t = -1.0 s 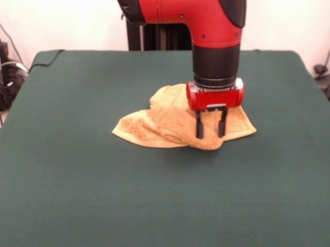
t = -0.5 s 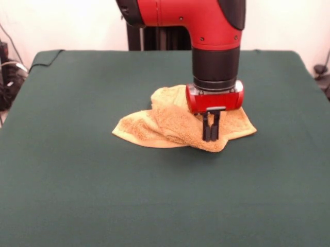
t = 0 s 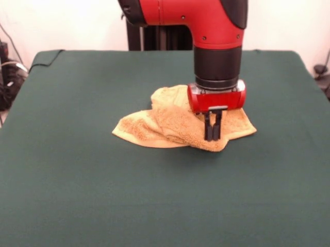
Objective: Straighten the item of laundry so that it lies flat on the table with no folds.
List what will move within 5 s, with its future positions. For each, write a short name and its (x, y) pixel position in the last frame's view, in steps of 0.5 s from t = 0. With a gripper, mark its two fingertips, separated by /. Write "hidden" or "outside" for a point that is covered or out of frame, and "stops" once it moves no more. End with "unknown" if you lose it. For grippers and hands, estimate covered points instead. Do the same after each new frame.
gripper: (213, 139)/(213, 139) (241, 132)/(219, 134) (251, 127)/(229, 129) (240, 129)/(218, 131) (225, 132)/(203, 133) (220, 139)/(198, 140) (219, 146)/(198, 147) (218, 147)/(198, 148) (208, 147)/(208, 147) (208, 147)/(208, 147) (211, 140)/(211, 140)

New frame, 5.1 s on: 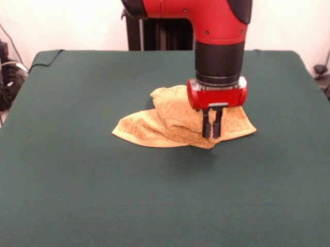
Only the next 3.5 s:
orange towel: (188, 120) (188, 119) (190, 117) (197, 113) (208, 109) (214, 114) (215, 115) (215, 117)
gripper: (215, 130)/(215, 130) (226, 121)/(226, 121) (239, 119)/(239, 119) (269, 116)/(269, 116) (299, 110)/(299, 110) (304, 109)/(304, 109) (306, 113)/(306, 113) (305, 119)/(305, 119)

